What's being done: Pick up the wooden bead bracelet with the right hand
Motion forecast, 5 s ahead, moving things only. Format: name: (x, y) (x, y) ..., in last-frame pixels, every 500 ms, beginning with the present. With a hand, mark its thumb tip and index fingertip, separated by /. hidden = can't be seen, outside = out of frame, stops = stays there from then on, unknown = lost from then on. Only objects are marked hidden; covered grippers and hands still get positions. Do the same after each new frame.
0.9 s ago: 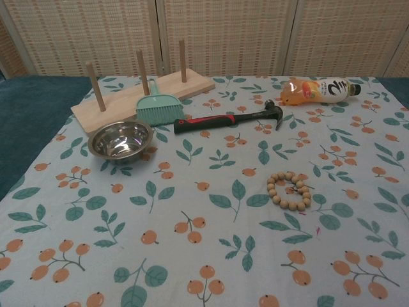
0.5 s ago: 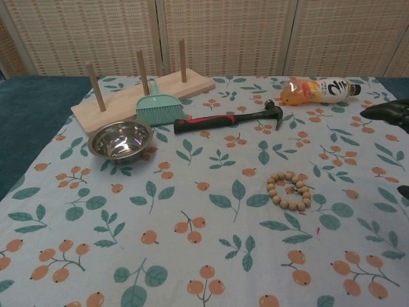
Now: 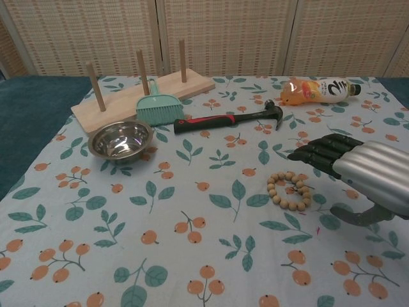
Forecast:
wooden bead bracelet: (289, 191) (290, 191) (291, 191) (290, 190) (291, 190) (294, 193) (310, 202) (311, 189) (312, 147) (313, 124) (305, 135)
right robot hand: (332, 210)/(288, 157) (320, 215)/(284, 182) (313, 215)/(283, 195) (303, 209)/(283, 197) (303, 209)/(284, 198) (302, 210)/(291, 201) (303, 214)/(303, 209) (298, 198)/(298, 192) (303, 140)/(305, 140) (310, 106)/(310, 107) (320, 97)/(287, 115)

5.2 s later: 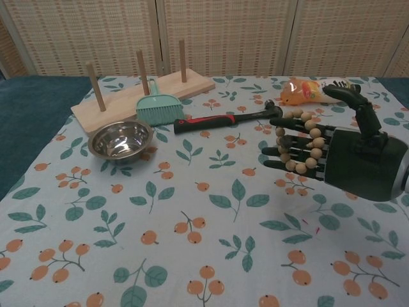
wooden bead bracelet: (300, 141) (294, 153) (298, 156) (299, 158) (296, 161) (295, 167) (293, 172) (290, 175) (289, 178) (298, 166) (313, 148)
right robot hand: (324, 90)/(271, 122) (309, 118)/(273, 135) (309, 130)/(289, 140) (307, 137)/(292, 142) (304, 144)/(284, 146) (305, 144)/(278, 155) (300, 144)/(284, 160) (292, 161)/(286, 168) (295, 169)/(278, 173) (307, 161)/(290, 164) (321, 145)/(317, 151)

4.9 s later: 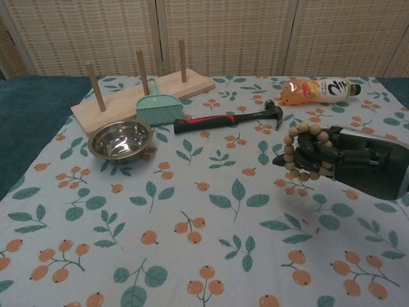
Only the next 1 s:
wooden bead bracelet: (309, 152) (330, 132) (328, 146)
right robot hand: (316, 146)/(312, 154) (343, 137)/(339, 140) (335, 155)/(332, 152)

